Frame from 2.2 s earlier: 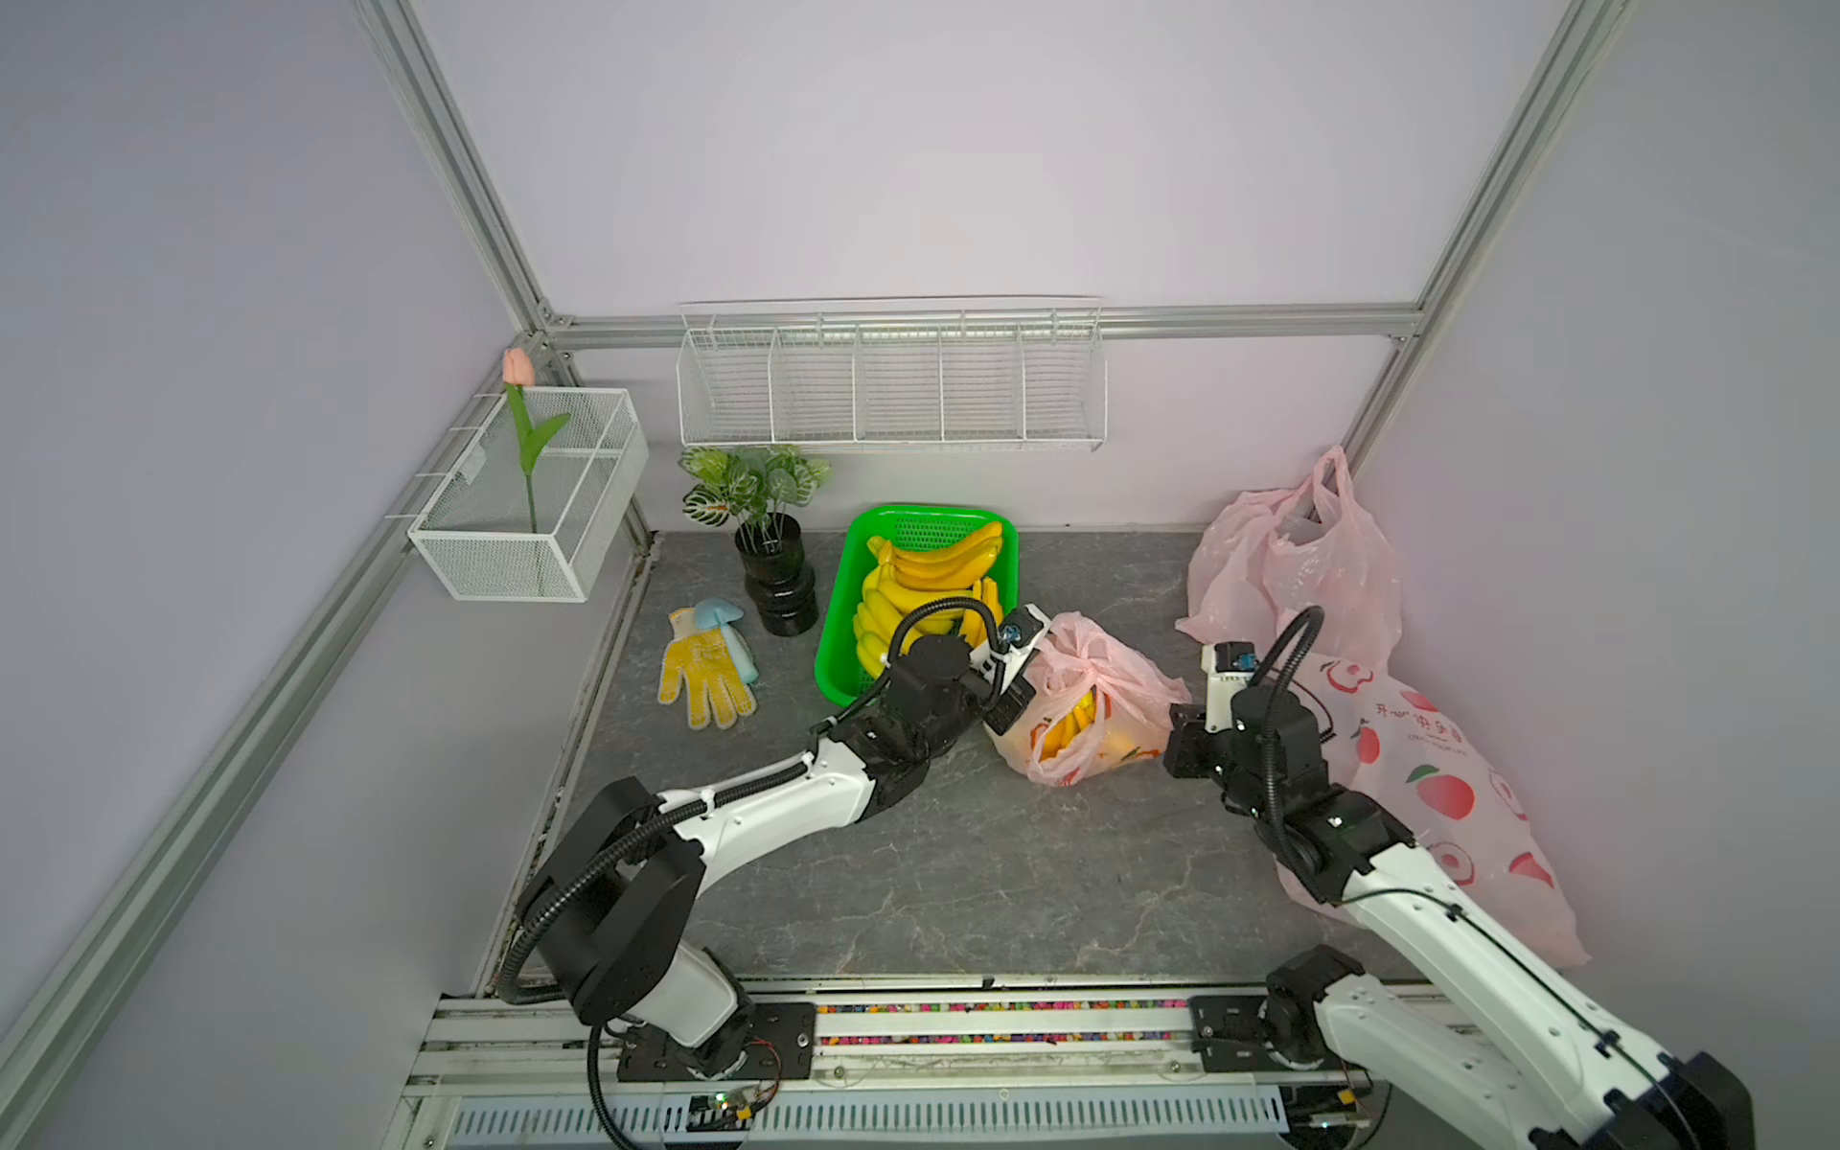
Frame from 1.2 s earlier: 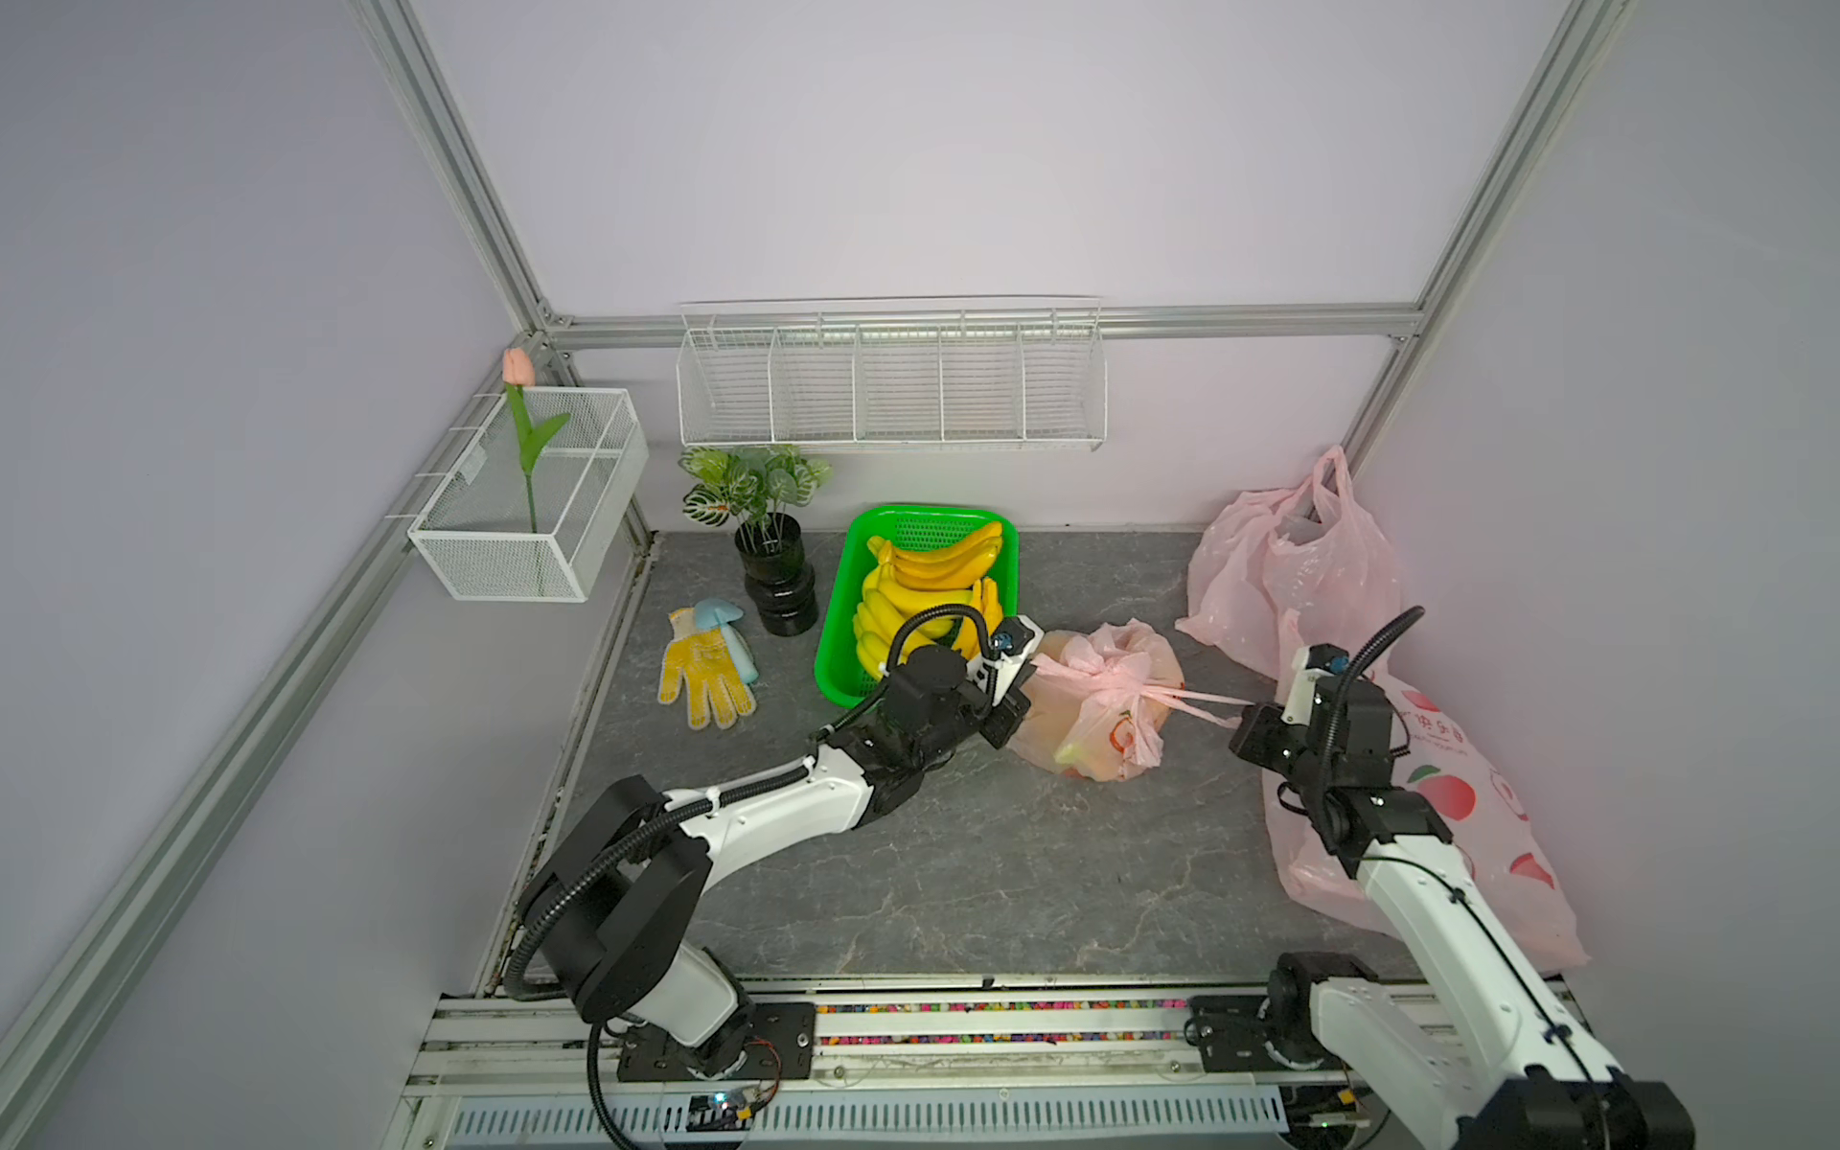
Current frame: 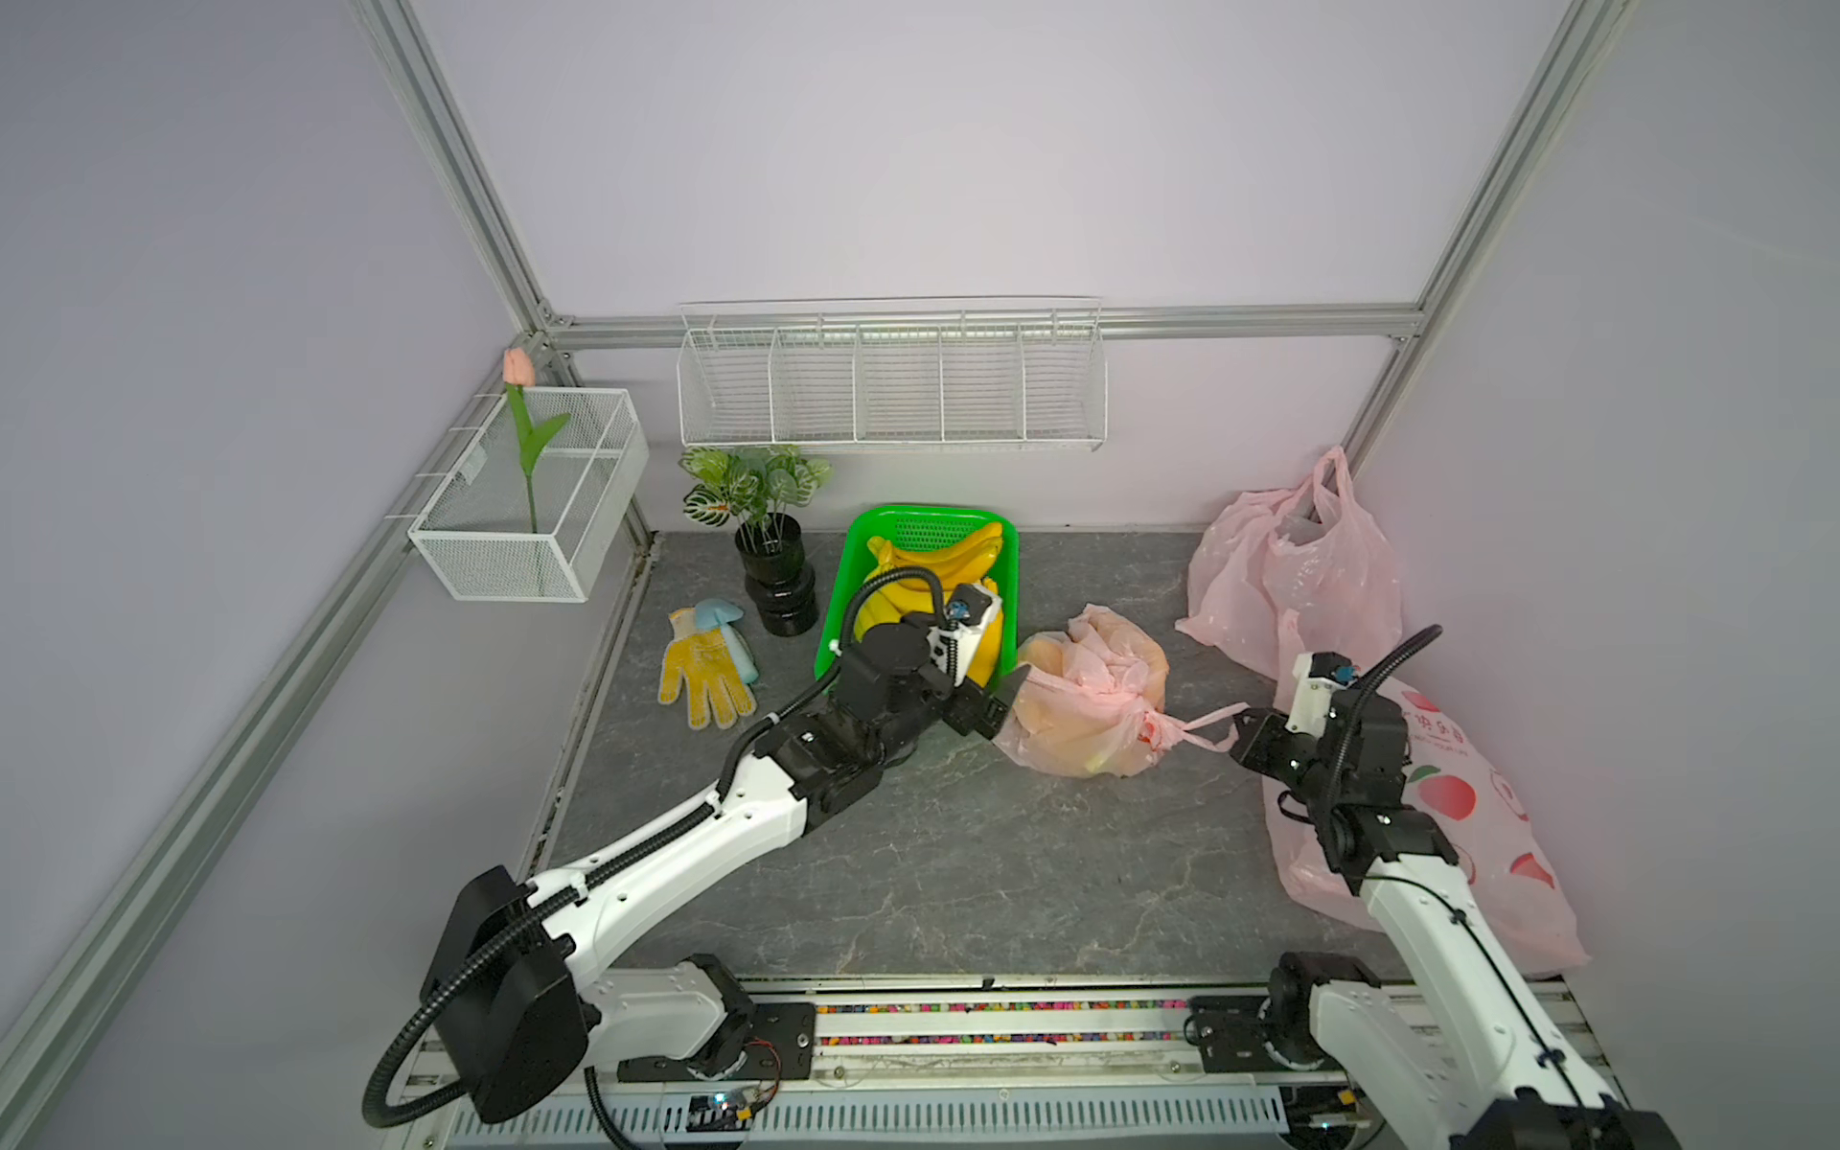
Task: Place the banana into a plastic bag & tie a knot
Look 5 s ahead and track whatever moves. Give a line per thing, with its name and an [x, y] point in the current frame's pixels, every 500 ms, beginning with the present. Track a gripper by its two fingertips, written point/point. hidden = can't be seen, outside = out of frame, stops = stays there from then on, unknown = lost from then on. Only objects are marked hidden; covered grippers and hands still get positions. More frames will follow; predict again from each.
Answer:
knotted pink plastic bag of bananas: [1087, 699] [1090, 703] [1090, 704] [1068, 699] [1015, 687] [687, 701] [693, 730] stops
pink plastic bag with red fruit print: [1412, 814] [1412, 814] [1412, 814] [1412, 814] [1412, 814] [1412, 814] [1412, 814] [1403, 814] [1370, 798] [1292, 783] [1194, 776]
robot's left gripper: [959, 621]/[1024, 669] [1102, 636]/[1157, 695] [1118, 672]/[1141, 693] [1145, 678]/[1146, 678] [1030, 634]/[1032, 634] [701, 628]/[703, 628] [646, 677]/[689, 655] [618, 644]/[691, 596] [664, 654]/[724, 601] [722, 648]/[778, 602] [847, 616]/[914, 603]
robot's right gripper: [1240, 711]/[1242, 712] [1238, 705]/[1240, 705] [1231, 708]/[1232, 708] [1217, 698]/[1262, 714] [1211, 687]/[1260, 684] [1212, 698]/[1262, 704] [1214, 702]/[1261, 720] [1301, 708]/[1373, 746] [1324, 772]/[1355, 790] [1206, 706]/[1208, 706] [1088, 733]/[1090, 732]

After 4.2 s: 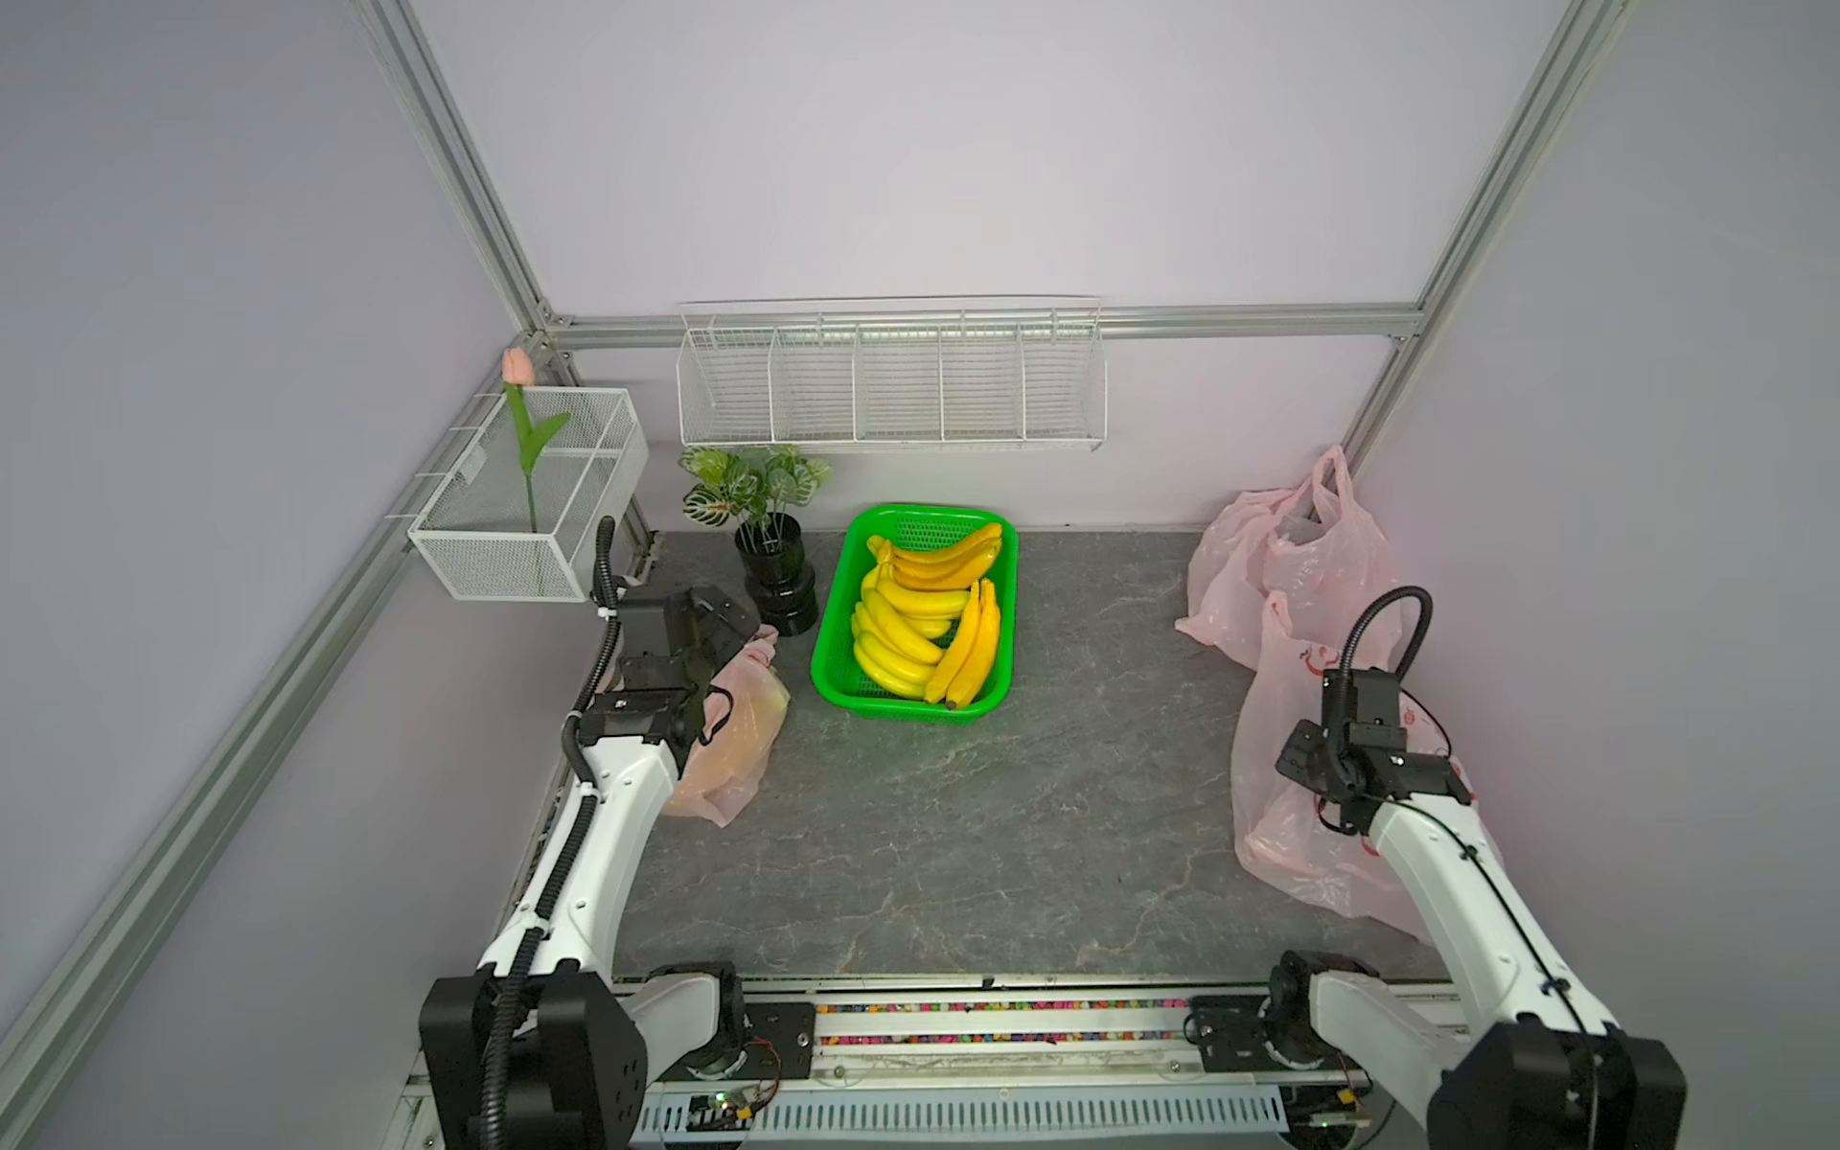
pink plastic bag with red fruit print: [1351, 788] [1253, 781] [1155, 773] [1111, 779] [1105, 773] [1106, 768] [1133, 724] [1147, 690] [1182, 750] [1198, 789] [1172, 741]
robot's left gripper: [677, 658]/[730, 602] [772, 634]/[835, 601] [892, 624]/[961, 621] [976, 621]/[1036, 638] [1007, 644]/[1051, 658] [1050, 651]/[1051, 651] [1046, 649]/[1047, 650] [1102, 691]/[1103, 691] [1104, 740]/[1105, 741] [1113, 760]/[1114, 760] [1111, 771]/[1112, 772]
robot's right gripper: [1321, 762]/[1324, 763] [1124, 696]/[1127, 695] [1086, 750]/[1087, 748] [1080, 774]/[1081, 772] [1081, 765]/[1082, 764] [1081, 760]/[1083, 759] [1178, 704]/[1188, 702] [1173, 648]/[1189, 646] [1176, 711]/[1253, 714] [1125, 722]/[1192, 741] [1145, 703]/[1150, 703]

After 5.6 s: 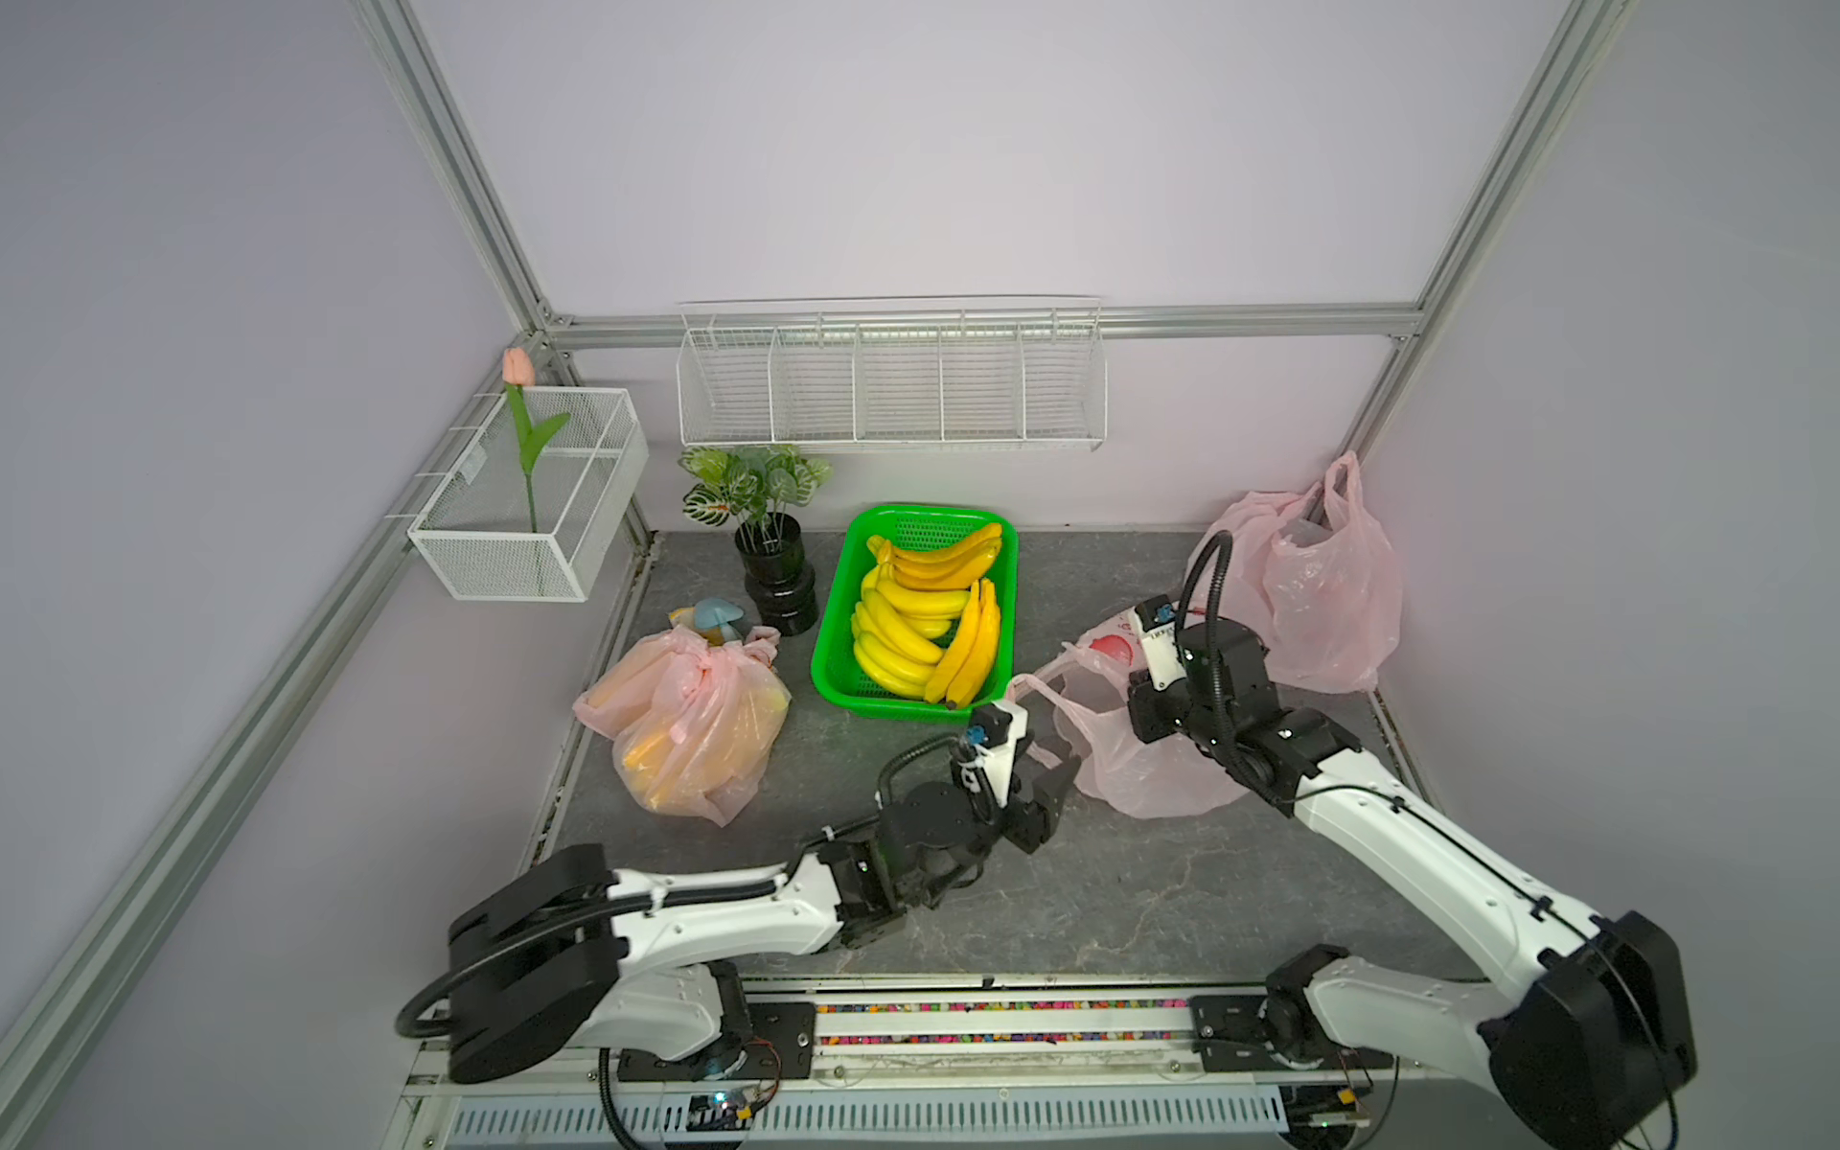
pink plastic bag with red fruit print: [1156, 719] [1135, 723] [1129, 731] stops
long yellow banana bunch: [966, 644] [965, 645] [962, 647] [959, 649] [955, 650] [948, 650] [967, 694] [998, 742] [1019, 751] [1047, 728] [1085, 719]
robot's left gripper: [1033, 734]/[1076, 759] [925, 568]/[989, 576] [965, 596]/[1011, 606] [970, 597]/[996, 601] [963, 581]/[980, 583] [946, 550]/[964, 551] [997, 638]/[1013, 645] [1013, 679]/[1026, 687] [1035, 685]/[1047, 692] [1051, 644]/[1063, 648] [1076, 622]/[1087, 622]
robot's right gripper: [1133, 674]/[1135, 673] [1145, 690]/[1147, 689] [1138, 701]/[1140, 701] [1133, 704]/[1135, 704] [1127, 705]/[1129, 704] [1125, 699]/[1127, 698] [1124, 693]/[1126, 692] [1113, 697]/[1114, 696] [1093, 707]/[1094, 706] [1102, 724]/[1103, 724] [1090, 725]/[1091, 724]

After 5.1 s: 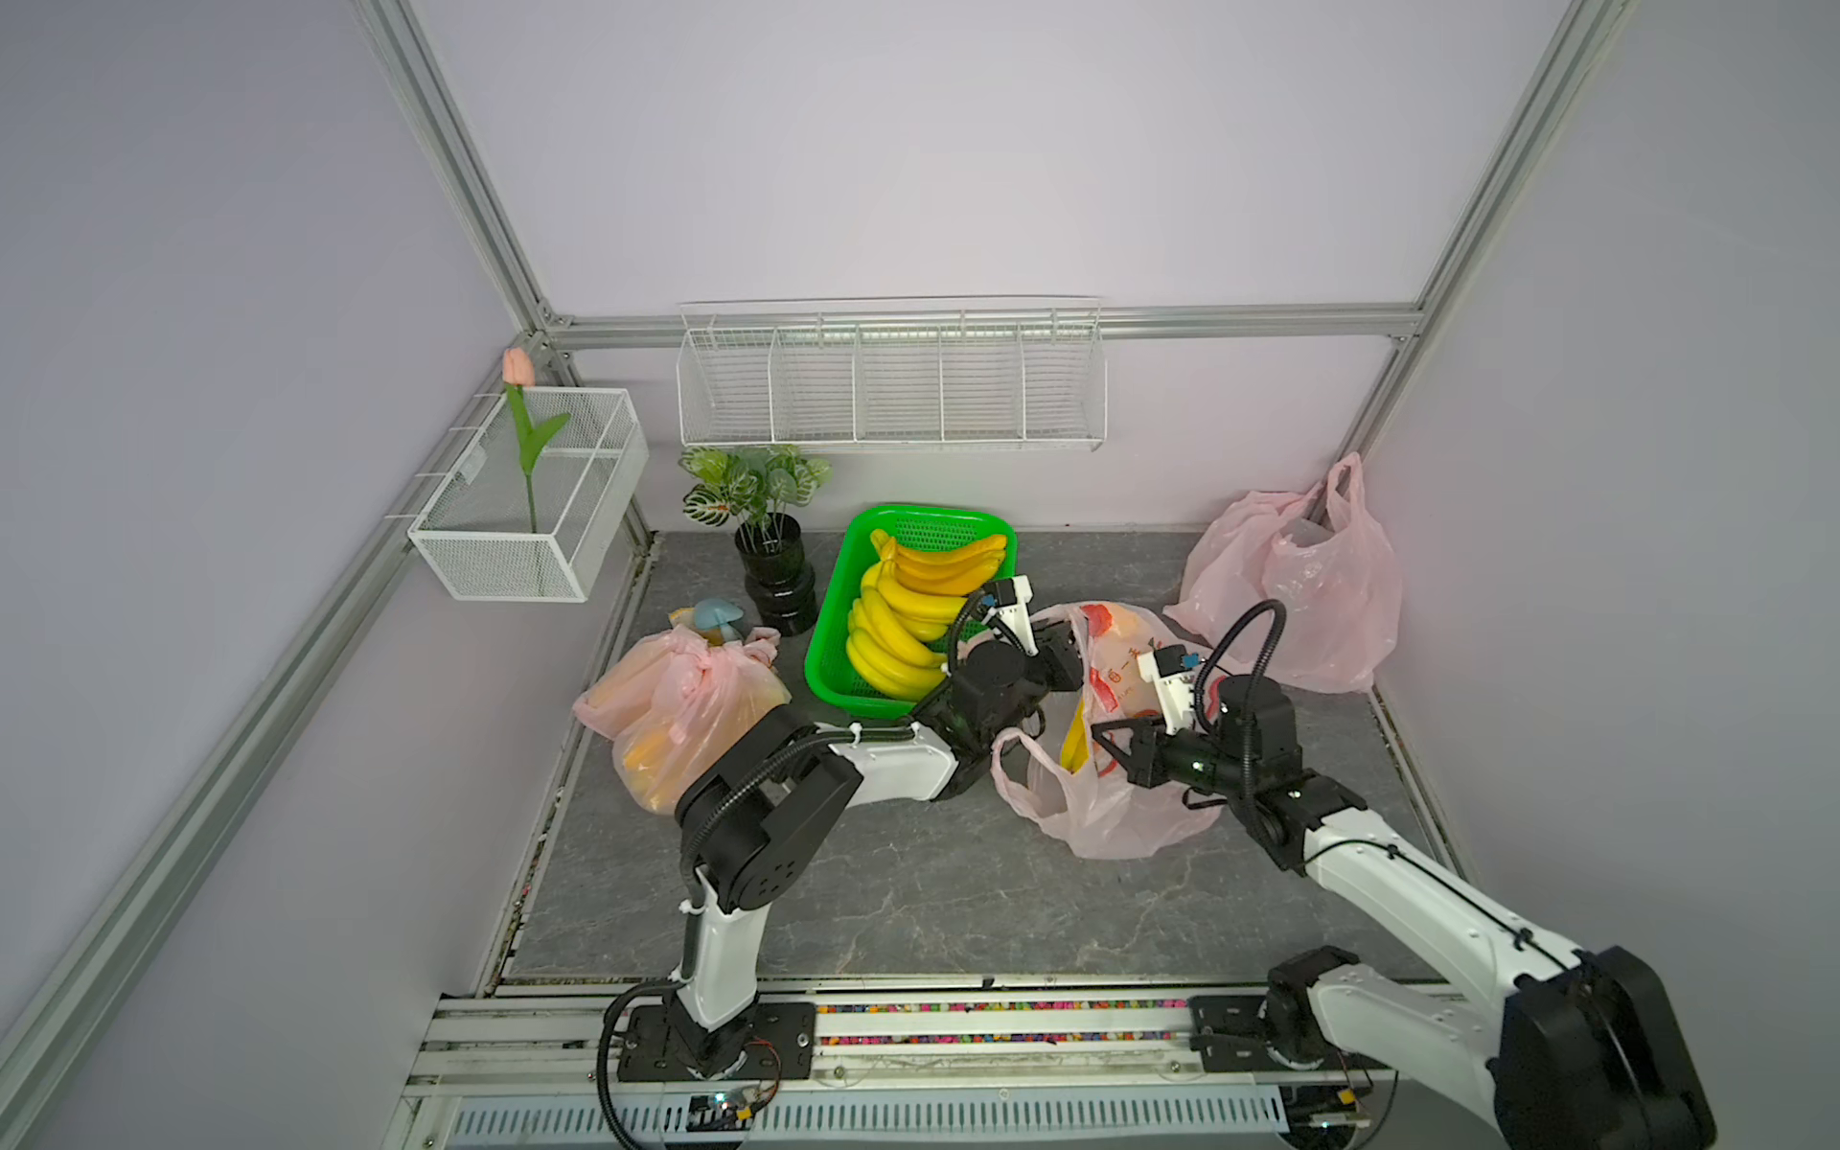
curved yellow banana bunch: [894, 641] [894, 641] [894, 641] [894, 641] [900, 650] [900, 650] [899, 650] [896, 647] [921, 642] [1004, 667] [1038, 694]
robot's left gripper: [1083, 623]/[1094, 621] [1078, 673]/[1109, 667] [1054, 659]/[1101, 657] [922, 584]/[974, 574] [875, 624]/[913, 612] [870, 629]/[907, 615] [875, 631]/[897, 622] [864, 624]/[885, 616] [880, 601]/[903, 593] [993, 628]/[1017, 624] [1031, 664]/[1054, 662]
robot's right gripper: [1091, 725]/[1092, 725] [1127, 712]/[1129, 712] [1138, 720]/[1139, 720] [1139, 721]/[1140, 721] [1139, 721]/[1140, 721] [1139, 721]/[1140, 721] [1140, 721]/[1141, 721] [1140, 721]/[1142, 721] [1140, 718]/[1141, 718] [1129, 714]/[1131, 714] [1125, 709]/[1127, 709]

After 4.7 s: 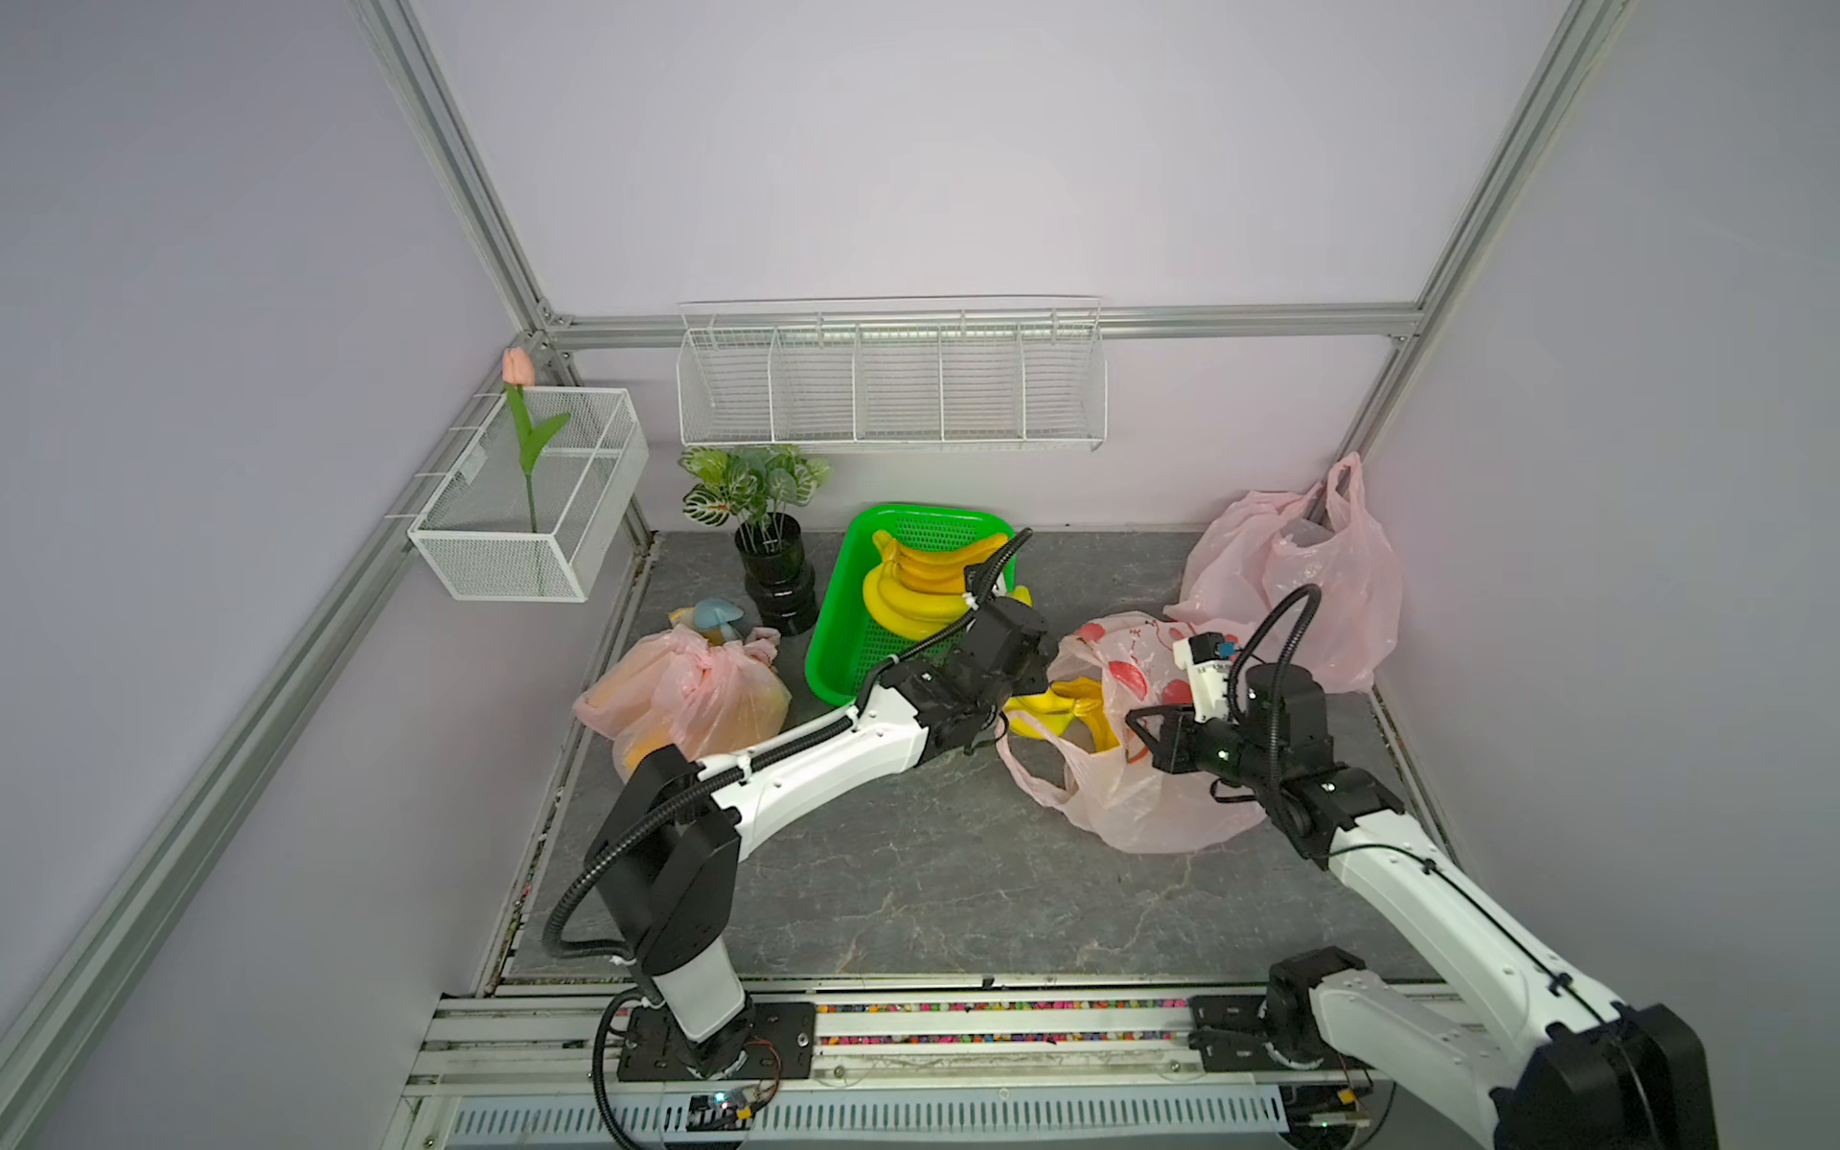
pink plastic bag with red fruit print: [1141, 733] [1141, 733] [1136, 732] [1130, 731] [1130, 729] [1139, 725] [1165, 730] [1182, 738] stops
long yellow banana bunch: [1098, 730] [1098, 730] [1103, 737] [1107, 744] [1114, 750] [1127, 756] [1145, 758] [1156, 761] stops
curved yellow banana bunch: [1035, 678] [1041, 704] [1046, 712] [1052, 720] [1068, 709] [1102, 674] [1128, 676] [1138, 683] [1150, 670] [1159, 669] [1161, 691]
robot's left gripper: [1007, 645]/[1031, 643] [1033, 687]/[1057, 686] [1042, 703]/[1065, 702] [1062, 736]/[1084, 737] [1050, 686]/[1071, 685] [1107, 651]/[1126, 652] [1123, 663]/[1161, 665] [1126, 672]/[1155, 674] [1148, 652]/[1166, 651] [1170, 664]/[1186, 663] [1144, 681]/[1188, 688]
robot's right gripper: [1127, 713]/[1128, 713] [1126, 709]/[1127, 709] [1127, 704]/[1128, 704] [1115, 701]/[1117, 701] [1095, 715]/[1096, 715] [1116, 700]/[1117, 700] [1152, 705]/[1153, 706] [1162, 707]/[1163, 707] [1156, 695]/[1156, 695] [1163, 691]/[1164, 691] [1169, 716]/[1170, 716]

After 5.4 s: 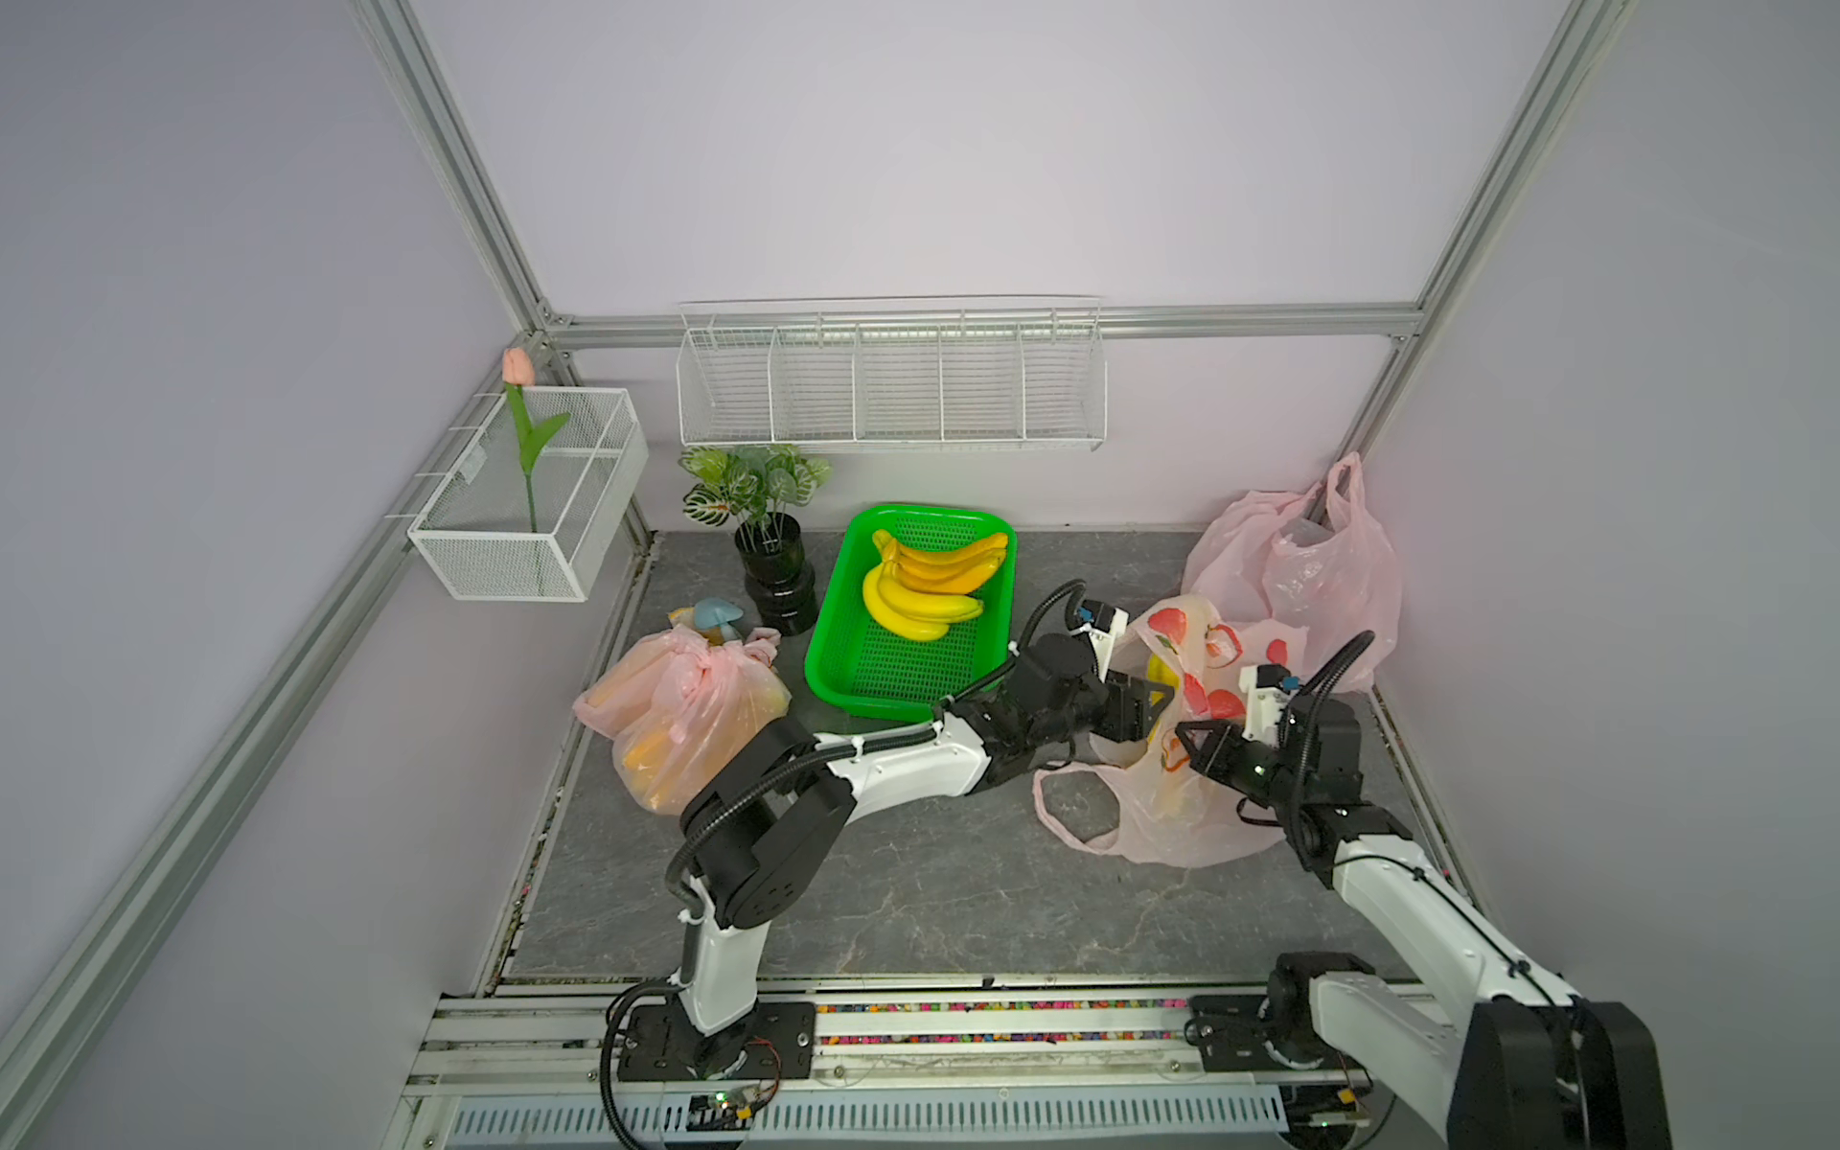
pink plastic bag with red fruit print: [1187, 736] [1187, 736] [1187, 736] [1181, 720] [1157, 698] [1136, 687] [1128, 683] [1130, 681] [1128, 672] [1122, 681] [1116, 696]
plain pink plastic bag: [1297, 584] [1297, 584] [1297, 584] [1271, 577] [1240, 570] stops
long yellow banana bunch: [1161, 747] [1158, 744] [1153, 742] [1165, 754] [1156, 752] [1137, 742] [1130, 739] hidden [1147, 727] [1137, 739] [1123, 753]
curved yellow banana bunch: [1170, 696] [1173, 699] [1173, 698] [1152, 680] [1123, 675] [1104, 677] [1095, 674] [1095, 671] [1100, 670] [1096, 692] [1090, 719]
robot's left gripper: [1131, 681]/[1174, 695] [1069, 659]/[1118, 686] [1057, 686]/[1073, 697] [1084, 664]/[1086, 664] [1099, 614]/[1100, 614] [1082, 606]/[1083, 607] [1073, 608]/[1074, 608] [1070, 610]/[1071, 610] [1037, 597]/[1039, 598] [1024, 587]/[1025, 588] [1011, 574]/[1012, 575]
robot's right gripper: [1179, 725]/[1181, 725] [1183, 726]/[1184, 726] [1184, 728]/[1185, 728] [1184, 691]/[1186, 692] [1154, 625]/[1184, 638] [1121, 684]/[1179, 673] [1059, 773]/[1109, 733] [1046, 746]/[1057, 739] [1153, 672]/[1156, 671] [1260, 599]/[1262, 599] [1279, 567]/[1280, 567]

